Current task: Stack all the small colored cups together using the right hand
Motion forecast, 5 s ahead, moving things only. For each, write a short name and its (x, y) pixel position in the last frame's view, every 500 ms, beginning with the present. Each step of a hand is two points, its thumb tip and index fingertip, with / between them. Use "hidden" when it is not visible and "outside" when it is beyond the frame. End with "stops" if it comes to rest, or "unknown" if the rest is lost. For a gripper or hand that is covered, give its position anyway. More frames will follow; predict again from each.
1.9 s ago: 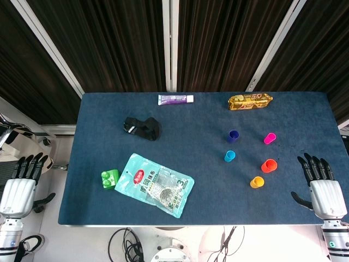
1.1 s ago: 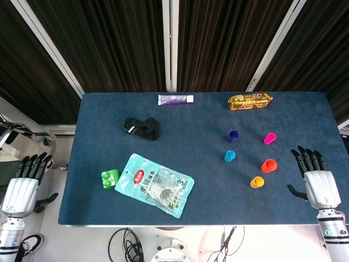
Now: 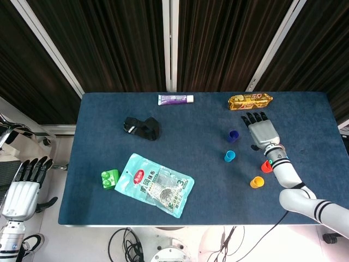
dark blue cup: (233, 136) (233, 136) (233, 136) (233, 136) (233, 136) (241, 129) (269, 153) (274, 163) (272, 164) stops
right robot hand: (251, 146)/(242, 116) (240, 145)/(228, 117) (236, 145)/(225, 121) (233, 143)/(226, 124) (233, 142)/(227, 126) (242, 135)/(238, 120) (273, 160)/(266, 144) (276, 169)/(269, 153) (275, 170)/(268, 154) (274, 175)/(260, 148) (268, 192)/(249, 165)

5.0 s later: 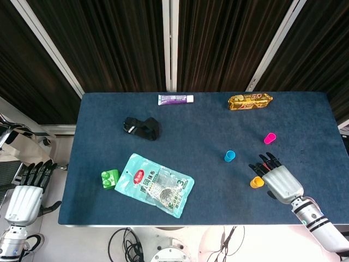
yellow cup: (257, 182) (257, 182) (257, 182) (257, 182) (270, 163) (274, 163) (271, 164) hidden hidden (270, 164) (270, 164)
right robot hand: (268, 192)/(249, 165) (263, 193)/(250, 169) (258, 191)/(249, 174) (257, 188)/(251, 175) (270, 170)/(268, 155) (274, 169)/(271, 154) (273, 170)/(267, 146) (255, 165)/(245, 141) (240, 164)/(231, 143) (233, 164)/(225, 146) (231, 161)/(226, 148)

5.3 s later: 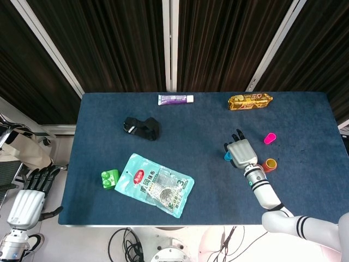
light blue cup: (229, 156) (242, 148) (265, 159) (274, 162) (274, 161) (272, 163) stops
left robot hand: (63, 207)/(59, 169) (64, 206)/(62, 169) (70, 208)/(69, 170) (71, 208)/(70, 170) (71, 207)/(70, 170) (70, 207)/(70, 169) stops
right robot hand: (231, 160)/(225, 148) (243, 154)/(238, 140) (265, 165)/(263, 150) (274, 168)/(272, 154) (275, 168)/(272, 152) (274, 170)/(269, 152) (278, 156)/(275, 133) (275, 147)/(274, 123) (270, 148)/(269, 128) (269, 147)/(269, 131) (269, 144)/(268, 131)

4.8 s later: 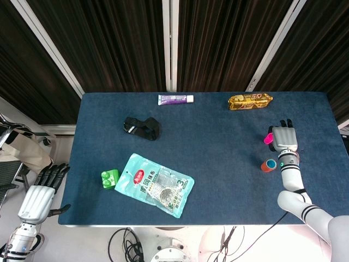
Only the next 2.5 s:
pink cup: (270, 138) (268, 138) (270, 135) (269, 140) (278, 161) (275, 161)
right robot hand: (269, 145)/(269, 132) (268, 144)/(267, 131) (270, 141)/(270, 128) (269, 147)/(268, 134) (279, 167)/(276, 153) (276, 167)/(273, 154)

